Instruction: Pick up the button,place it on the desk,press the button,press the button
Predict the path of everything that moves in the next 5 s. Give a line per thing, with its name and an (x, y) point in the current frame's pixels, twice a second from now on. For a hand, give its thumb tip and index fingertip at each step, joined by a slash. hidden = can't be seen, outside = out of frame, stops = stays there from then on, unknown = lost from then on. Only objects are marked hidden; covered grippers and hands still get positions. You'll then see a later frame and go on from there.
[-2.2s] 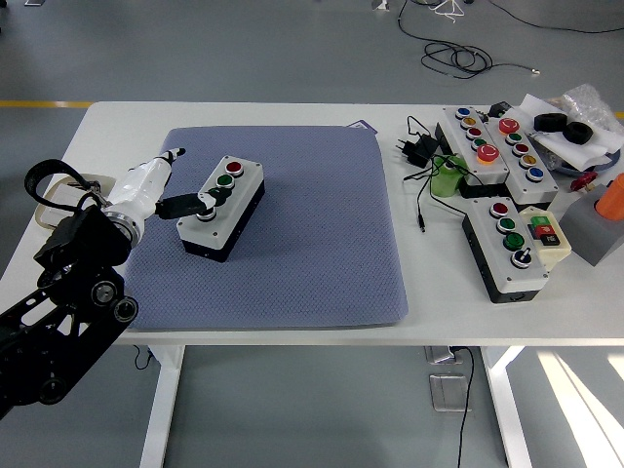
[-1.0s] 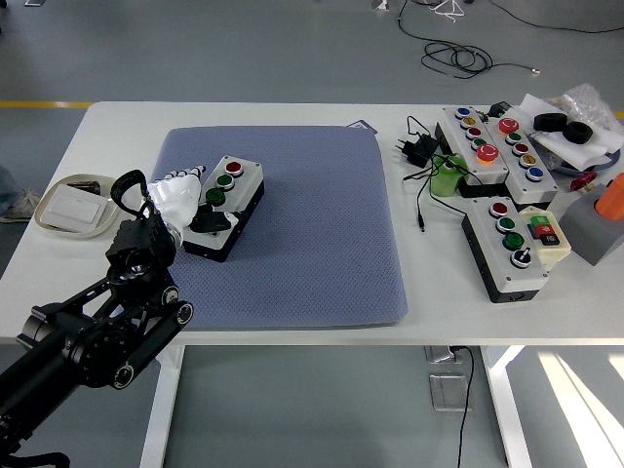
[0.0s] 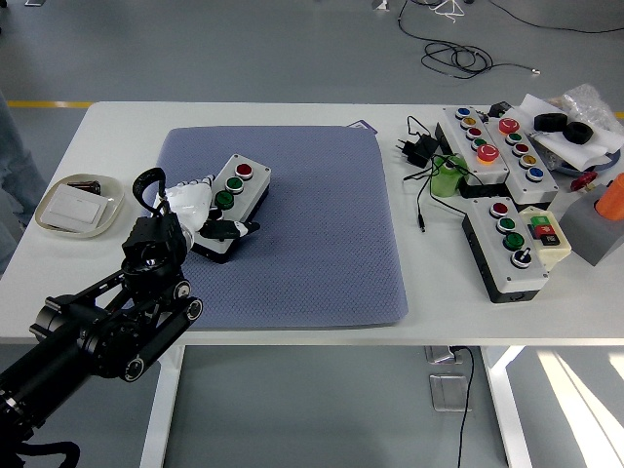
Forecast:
grey four-control button box: (226, 208) (218, 206) (213, 204) (216, 193) (267, 199) (300, 236) (293, 242) (289, 243) (286, 240) stops
white and black robot hand: (257, 226)/(215, 178) (243, 226)/(205, 175) (228, 224)/(194, 178) (230, 213)/(196, 166) (269, 224)/(253, 168) (294, 262)/(297, 202) (289, 267)/(292, 208) (285, 267)/(287, 209) (280, 263)/(287, 207) (281, 255)/(293, 195) (292, 226)/(301, 156)

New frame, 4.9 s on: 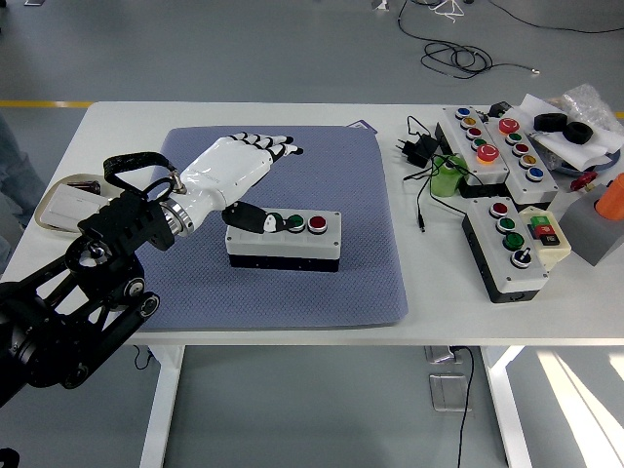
white and black robot hand: (293, 224)/(301, 151) (288, 231)/(299, 177) (285, 247)/(297, 206) (282, 256)/(295, 216) (282, 254)/(297, 217) (292, 248)/(309, 214) (301, 251)/(319, 216) (298, 260)/(315, 221) (306, 240)/(318, 195) (308, 187)/(308, 140) (255, 100)/(238, 75)

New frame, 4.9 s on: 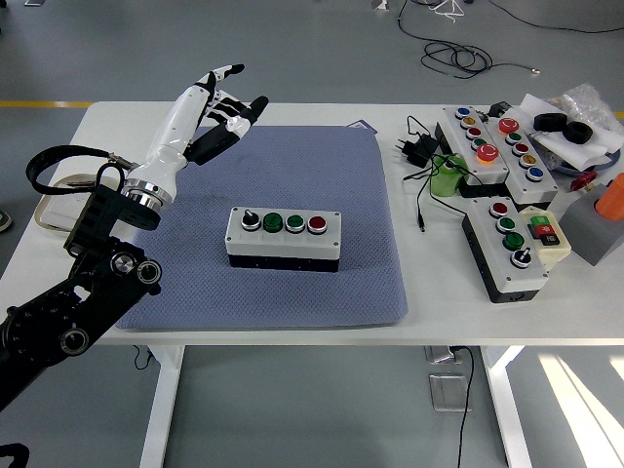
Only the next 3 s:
white and black robot hand: (265, 99)/(243, 67) (214, 100)/(220, 106) (189, 110)/(221, 128) (162, 114)/(193, 131) (137, 107)/(169, 123) (130, 106)/(163, 122) (127, 104)/(160, 120)

